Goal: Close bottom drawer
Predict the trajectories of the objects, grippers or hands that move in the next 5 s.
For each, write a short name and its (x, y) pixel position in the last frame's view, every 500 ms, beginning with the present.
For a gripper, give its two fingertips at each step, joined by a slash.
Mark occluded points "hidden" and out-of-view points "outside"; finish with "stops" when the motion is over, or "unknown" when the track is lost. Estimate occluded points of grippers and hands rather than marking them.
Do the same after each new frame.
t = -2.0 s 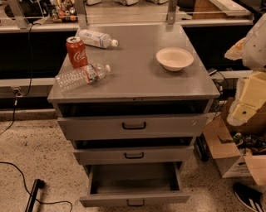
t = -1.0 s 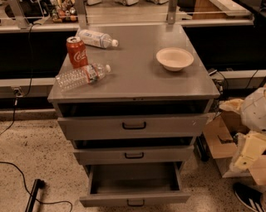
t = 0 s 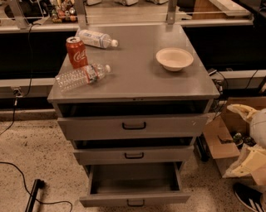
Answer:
robot gripper with yellow fingers: (228, 107)/(225, 175) (219, 118)/(220, 179) (214, 137)/(208, 193) (213, 141)/(207, 197) (199, 149)/(201, 206) (183, 156)/(185, 210) (173, 162)/(177, 210) (168, 170)/(174, 210) (166, 174)/(173, 210) (166, 177)/(172, 210) (165, 188)/(170, 210)

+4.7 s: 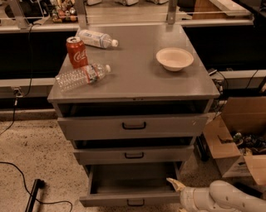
grey drawer with black handle: (135, 186) (135, 186) (135, 186) (135, 186) (135, 186) (135, 186) (135, 186) (134, 180) (134, 169) stops
robot gripper with yellow fingers: (167, 179)/(173, 210) (165, 192)/(169, 210) (162, 204)/(164, 210) (161, 205)/(162, 209) (157, 205)/(158, 208) (155, 206)/(155, 208) (153, 204)/(154, 206) (154, 196)/(155, 198) (153, 188)/(154, 190) (153, 187)/(153, 189) (151, 185)/(152, 187)

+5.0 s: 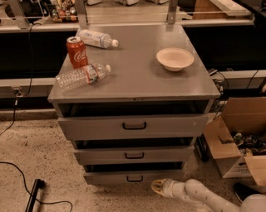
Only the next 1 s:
robot gripper with yellow fingers: (151, 185)/(152, 187) (151, 180)/(151, 182) (153, 177)/(153, 179)

